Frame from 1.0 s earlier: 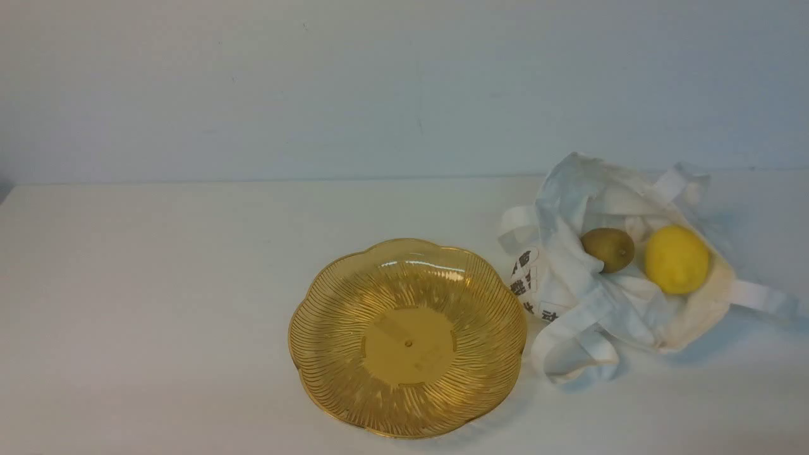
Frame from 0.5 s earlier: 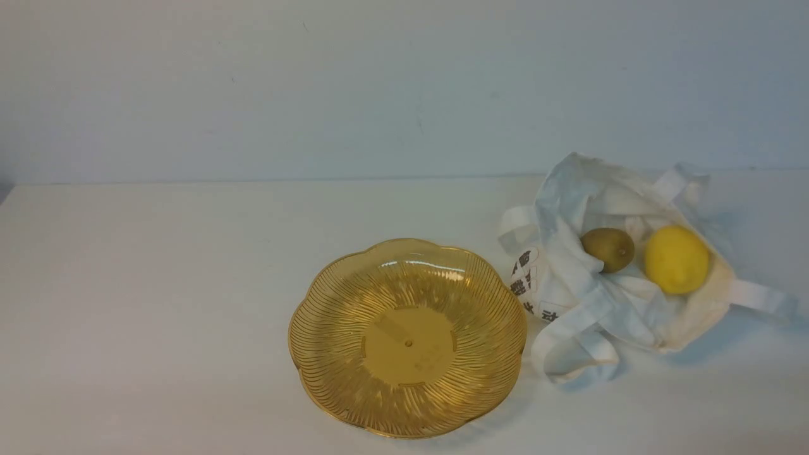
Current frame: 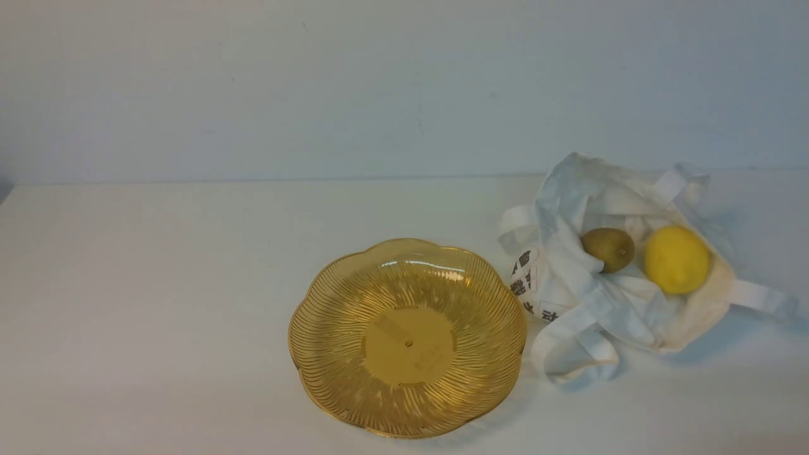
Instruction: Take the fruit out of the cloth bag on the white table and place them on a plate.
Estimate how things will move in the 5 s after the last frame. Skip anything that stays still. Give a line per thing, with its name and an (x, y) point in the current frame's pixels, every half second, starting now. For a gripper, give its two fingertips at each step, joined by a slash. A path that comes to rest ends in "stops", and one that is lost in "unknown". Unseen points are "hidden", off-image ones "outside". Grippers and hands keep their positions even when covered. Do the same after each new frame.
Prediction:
brown kiwi: (607, 250) (607, 250) (607, 250) (607, 250) (606, 251) (604, 253) (601, 255) (614, 242) (586, 240) (457, 284) (440, 327)
robot's right gripper: outside outside outside outside (803, 420)/(804, 420) (653, 295)/(686, 294) (587, 236)/(630, 235) (584, 258)/(622, 257) (642, 209)/(689, 206) (433, 280)/(474, 270) (409, 324)/(464, 305)

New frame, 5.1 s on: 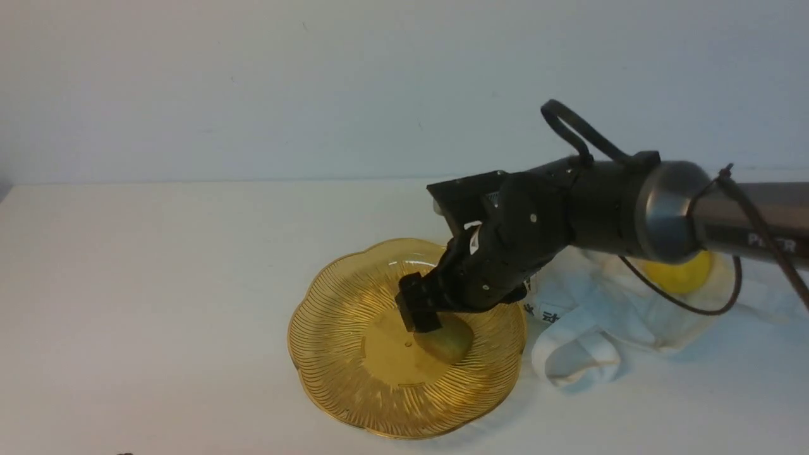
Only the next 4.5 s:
robot's right gripper: (409, 321)/(466, 300) (496, 247)/(521, 233) (709, 231)/(710, 231) (731, 334)/(731, 334) (720, 379)/(720, 379) outside outside outside stops

